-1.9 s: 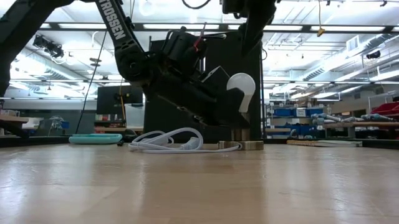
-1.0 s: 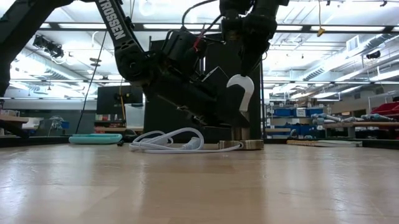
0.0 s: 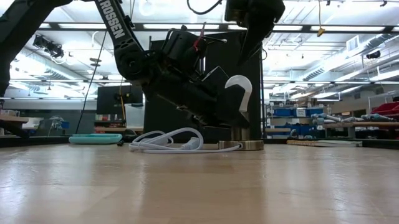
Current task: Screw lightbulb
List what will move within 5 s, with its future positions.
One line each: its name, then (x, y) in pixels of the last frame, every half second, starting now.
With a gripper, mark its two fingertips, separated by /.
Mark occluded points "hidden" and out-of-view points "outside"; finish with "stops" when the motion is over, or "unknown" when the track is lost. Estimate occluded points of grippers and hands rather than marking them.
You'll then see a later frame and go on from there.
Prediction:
white lightbulb: (238, 93) (238, 93) (239, 93) (239, 92) (240, 92) (240, 92) (240, 92) (242, 91) (245, 90) (249, 88) (249, 87)
brushed metal lamp base with white cord: (241, 135) (241, 135) (241, 135) (241, 135) (241, 135) (241, 135) (241, 135) (243, 135) (247, 135) (251, 135) (252, 135)
robot's left gripper: (239, 126)/(249, 125) (239, 126)/(249, 125) (239, 126)/(249, 125) (239, 126)/(249, 125) (239, 126)/(249, 125) (239, 127)/(249, 125) (239, 127)/(249, 125) (242, 127)/(251, 126) (246, 126)/(255, 125) (251, 126)/(259, 125) (252, 127)/(260, 125)
robot's right gripper: (243, 56)/(237, 67) (247, 75)/(237, 82) (244, 86)/(233, 90) (239, 85)/(232, 91) (239, 83)/(232, 90) (230, 68)/(227, 80) (244, 72)/(232, 79) (252, 80)/(234, 82) (259, 82)/(236, 84) (258, 90)/(232, 91) (257, 88)/(233, 90)

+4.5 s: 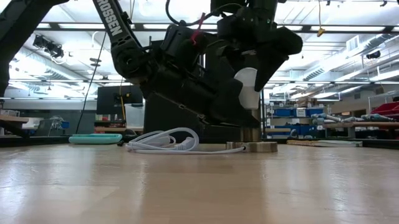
robot's right gripper: (258, 90)/(232, 91) (257, 88)/(233, 90) (259, 96)/(237, 97) (259, 102)/(237, 103) (254, 102)/(236, 102) (251, 100)/(238, 104) (245, 99)/(241, 105) (241, 98)/(246, 105) (237, 98)/(250, 106) (237, 93)/(245, 105) (246, 90)/(244, 103)

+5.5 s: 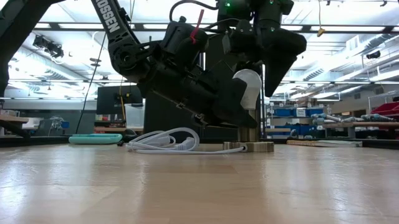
robot's right gripper: (268, 96)/(247, 103) (268, 99)/(240, 100) (282, 98)/(255, 103) (282, 85)/(262, 94) (268, 80)/(241, 79) (268, 83)/(239, 83) (260, 91)/(229, 88) (260, 102)/(229, 99) (253, 102)/(226, 99) (254, 105)/(231, 104) (255, 107)/(235, 106)

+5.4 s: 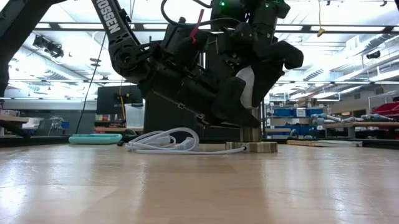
robot's right gripper: (254, 106)/(237, 106) (252, 105)/(239, 107) (248, 103)/(243, 107) (240, 100)/(247, 108) (236, 99)/(247, 109) (244, 90)/(248, 105) (268, 80)/(264, 94) (264, 56)/(262, 73) (263, 86)/(261, 101) (258, 89)/(254, 102) (280, 86)/(269, 105)

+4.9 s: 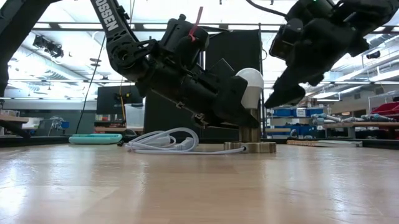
robot's right gripper: (274, 89)/(265, 106) (265, 85)/(262, 99) (276, 69)/(264, 90) (260, 88)/(259, 100) (257, 96)/(254, 107) (252, 92)/(247, 103) (277, 89)/(269, 103) (257, 93)/(253, 105) (270, 97)/(265, 109) (254, 85)/(250, 97) (282, 74)/(267, 98)

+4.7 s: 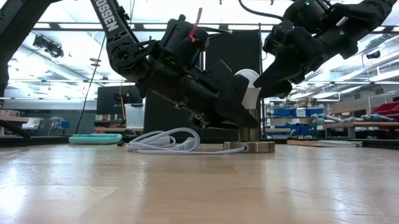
robot's right gripper: (254, 85)/(250, 97) (277, 88)/(267, 107) (252, 96)/(248, 110) (259, 92)/(252, 107) (268, 96)/(263, 107) (246, 95)/(244, 107) (263, 87)/(255, 105) (271, 85)/(264, 99) (250, 94)/(246, 107) (286, 69)/(272, 91) (252, 94)/(248, 106)

